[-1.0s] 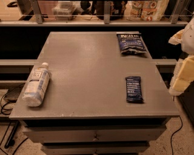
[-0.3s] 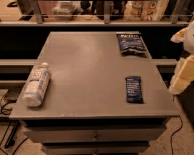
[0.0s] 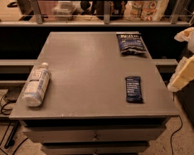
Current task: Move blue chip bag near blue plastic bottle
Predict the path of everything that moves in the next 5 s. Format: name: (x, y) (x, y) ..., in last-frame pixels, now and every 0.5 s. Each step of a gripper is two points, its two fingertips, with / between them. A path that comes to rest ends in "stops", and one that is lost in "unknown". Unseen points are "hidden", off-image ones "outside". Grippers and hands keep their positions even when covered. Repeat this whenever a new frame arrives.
blue chip bag: (131, 43) (131, 43) (131, 43) (131, 43) (131, 43) (131, 43) (131, 43) (131, 43) (129, 42) (129, 40) (123, 38)
robot gripper: (171, 89)/(171, 83) (160, 73)/(162, 68) (153, 60)/(155, 55) (149, 59)/(151, 54) (138, 56)/(141, 51) (130, 54)/(134, 49) (127, 54)/(131, 48) (125, 53)/(128, 48) (125, 51)/(127, 48) (128, 44)/(129, 42) (124, 40)/(125, 38)

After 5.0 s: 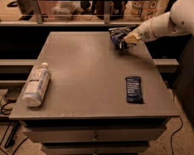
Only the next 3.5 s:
blue chip bag: (123, 38) (108, 40) (90, 45) (82, 51) (75, 54) (65, 62) (63, 68) (63, 72)
robot gripper: (124, 40)/(125, 38) (113, 42)/(114, 40) (97, 47)/(99, 44) (88, 53)/(90, 50) (83, 55)/(84, 52) (73, 63)/(74, 60) (70, 68)/(71, 63) (69, 71)/(69, 64)

